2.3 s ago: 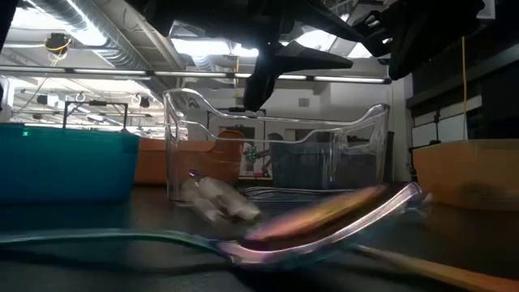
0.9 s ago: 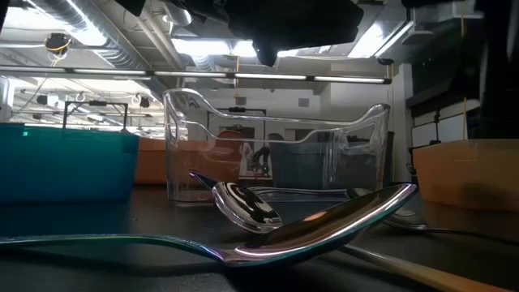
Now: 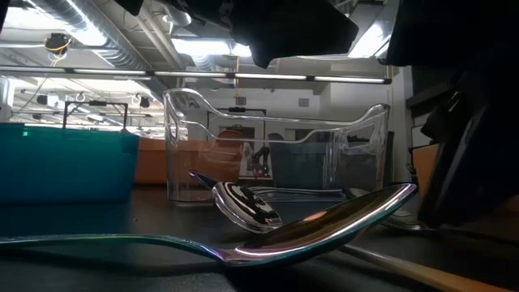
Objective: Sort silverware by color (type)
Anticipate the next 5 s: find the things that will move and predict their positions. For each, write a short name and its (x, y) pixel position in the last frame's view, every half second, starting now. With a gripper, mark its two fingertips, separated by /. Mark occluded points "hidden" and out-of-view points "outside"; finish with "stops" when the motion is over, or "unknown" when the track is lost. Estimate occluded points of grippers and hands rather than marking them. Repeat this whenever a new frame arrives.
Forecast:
black spoon: (430, 225) (430, 223) (430, 221) (430, 221) (430, 221) (432, 220) (433, 220) (433, 220) (430, 170) (425, 122) (365, 225)
left gripper: (358, 28)/(349, 49) (358, 31)/(348, 51) (358, 32)/(347, 53) (358, 32)/(347, 53) (358, 32)/(347, 53) (358, 32)/(347, 53) (358, 32)/(347, 53) (356, 17)/(347, 37) outside outside outside
right gripper: (454, 229)/(425, 224) (440, 225)/(422, 219) (427, 204)/(418, 199) (415, 182)/(404, 175) (436, 228)/(416, 219) (442, 230)/(426, 221) (448, 231)/(435, 222) (448, 231)/(435, 222) (441, 178)/(431, 170) (441, 84)/(431, 78) (440, 70)/(430, 65)

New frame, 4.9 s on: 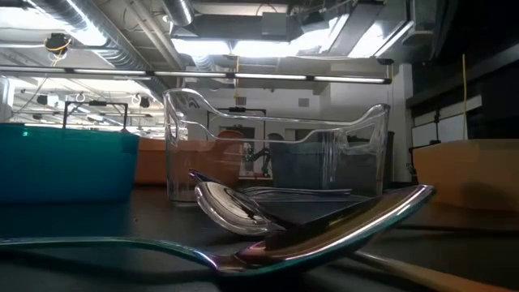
black spoon: (365, 225) (365, 225) (365, 225) (365, 225) (365, 225) (365, 227) (368, 215) (371, 203) (384, 104) (421, 25) hidden
right gripper: (444, 57)/(435, 52) (425, 124)/(412, 119) (423, 190)/(395, 178) (407, 237)/(375, 219) (381, 254)/(368, 230) (381, 250)/(371, 235) (383, 231)/(374, 218) (384, 213)/(376, 201) (393, 115)/(384, 104) (450, 39)/(441, 32) outside

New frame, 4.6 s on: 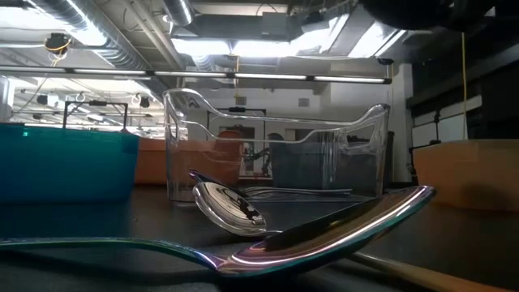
left gripper: outside outside outside outside outside outside outside outside outside (109, 254)/(153, 237) (117, 275)/(151, 252)

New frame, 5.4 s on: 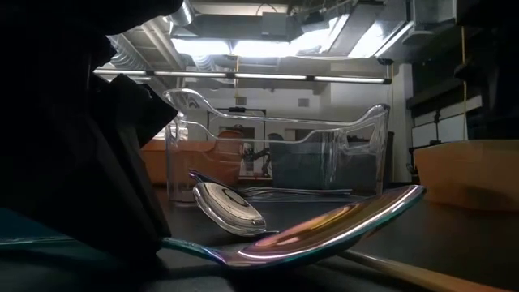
iridescent rainbow spoon: (237, 248) (256, 196) (276, 144) (277, 85) (272, 24) (289, 8) hidden hidden hidden hidden hidden
left gripper: (148, 266)/(164, 247) (197, 216)/(210, 198) (246, 166)/(257, 149) (253, 106)/(262, 91) (248, 43)/(257, 30) outside outside outside outside outside outside
right gripper: outside outside outside outside (477, 79)/(451, 61) (471, 72)/(444, 62) (458, 60)/(429, 54) (445, 39)/(395, 22) (423, 17)/(373, 3) (405, 19)/(357, 0) (392, 25)/(345, 0)

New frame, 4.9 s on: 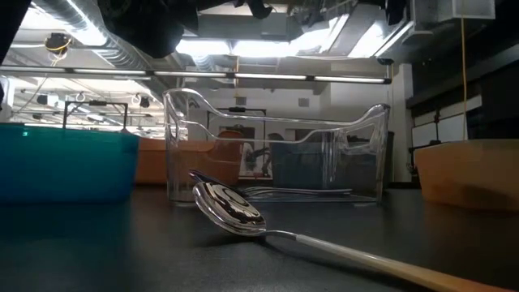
iridescent rainbow spoon: hidden hidden hidden (313, 6) (313, 6) (317, 6) (320, 6) (331, 8) (319, 17) (296, 63) (279, 125)
right gripper: (392, 24)/(345, 0) (388, 26)/(345, 0) (388, 26)/(345, 0) (388, 26)/(345, 0) (388, 26)/(345, 0) outside outside outside (310, 41)/(316, 37) (302, 86)/(309, 83) (291, 153)/(297, 149)

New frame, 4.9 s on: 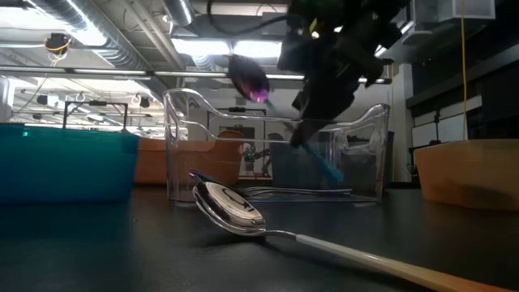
iridescent rainbow spoon: (281, 118) (272, 146) (268, 169) (268, 180) (268, 184) (269, 187) stops
right gripper: (293, 146)/(298, 143) (289, 168)/(295, 163) (285, 173)/(292, 168) (280, 160)/(287, 155) (274, 140)/(280, 136) (268, 119)/(274, 116) outside outside outside outside (258, 45)/(247, 36)

